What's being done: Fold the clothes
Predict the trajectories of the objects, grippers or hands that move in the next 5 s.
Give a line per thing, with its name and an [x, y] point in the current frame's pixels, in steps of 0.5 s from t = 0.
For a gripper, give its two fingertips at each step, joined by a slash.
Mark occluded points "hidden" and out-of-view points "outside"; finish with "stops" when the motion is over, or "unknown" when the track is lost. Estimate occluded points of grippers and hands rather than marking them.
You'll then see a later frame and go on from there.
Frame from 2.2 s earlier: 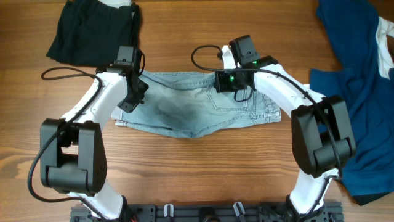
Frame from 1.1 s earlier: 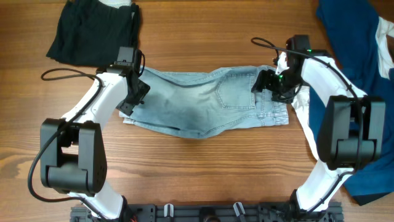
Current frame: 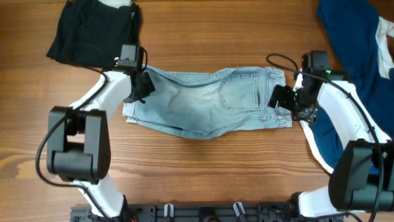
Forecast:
light blue denim shorts: [207, 101] [207, 101] [207, 101] [216, 98] [205, 94] [184, 96] [175, 98] [171, 98] [167, 99] [163, 100] [163, 100]
robot's left gripper: [142, 92]/[144, 91] [143, 93]/[146, 92] [143, 93]/[145, 92] [149, 95]/[149, 94] [156, 97]/[156, 97] [156, 97]/[158, 96] [152, 103]/[156, 101] [127, 90]/[148, 77] [95, 92]/[114, 73] [108, 110]/[133, 93] [120, 113]/[143, 99]
robot's right gripper: [271, 104]/[297, 115] [271, 105]/[292, 115] [277, 102]/[278, 103] [292, 92]/[292, 92] [257, 65]/[258, 65] [169, 76]/[170, 76] [172, 71]/[173, 71] [167, 74]/[177, 74] [173, 66]/[195, 68] [227, 59]/[250, 65] [232, 60]/[257, 64]

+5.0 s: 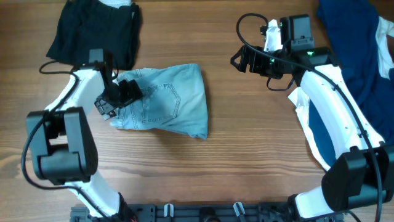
light blue denim shorts: [163, 100] [174, 97] [175, 97] [175, 97] [176, 96] [176, 95] [151, 71] [109, 31] [86, 19] [73, 14] [60, 9]
robot's left gripper: [119, 113]/[142, 99] [131, 100]/[155, 90] [134, 90]/[161, 81] [147, 119]/[171, 108] [156, 122]/[173, 109] [163, 110]/[163, 109] [156, 101]/[157, 100] [108, 40]/[109, 39] [72, 13]/[73, 12] [62, 8]/[62, 6] outside
robot's right gripper: [232, 60]/[257, 64] [232, 61]/[257, 66] [233, 61]/[258, 66] [232, 61]/[258, 66] [233, 61]/[258, 66] [233, 61]/[259, 66] [235, 61]/[261, 66] [235, 61]/[262, 66] [235, 60]/[262, 65] [237, 63]/[263, 68] [237, 64]/[264, 69]

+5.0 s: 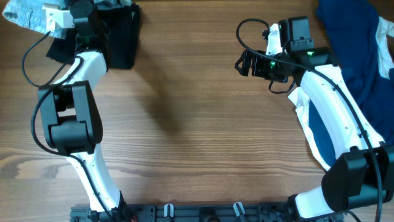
light blue denim shorts: [60, 9] [79, 28] [81, 32] [82, 30] [87, 31] [99, 34] stops
folded black garment: [96, 35] [96, 35] [96, 35] [97, 35] [102, 35] [111, 35] stops
robot's left gripper: outside [104, 37]/[111, 10] [112, 3]/outside [71, 12]/outside [99, 33]/[123, 25] outside outside [64, 1]/outside [67, 9]/outside stops
robot's right gripper: [237, 64]/[264, 69] [237, 62]/[264, 66] [237, 61]/[264, 65] [237, 62]/[264, 66] [236, 60]/[263, 64] [239, 34]/[269, 33] [273, 21]/[318, 11] [287, 46]/[336, 32] [275, 83]/[317, 69] [262, 121]/[296, 110] [260, 124]/[293, 113]

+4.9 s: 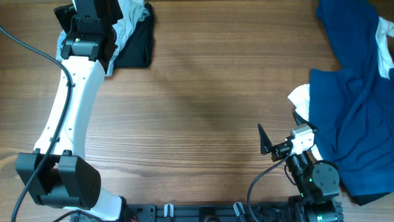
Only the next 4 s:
robot's left gripper: [67, 9]/outside [67, 9]/outside [61, 9]/outside [26, 37]/[67, 23] [84, 106]/[118, 102] [91, 115]/[125, 113] [96, 118]/[129, 116] [101, 118]/[133, 118] [101, 118]/[133, 118]

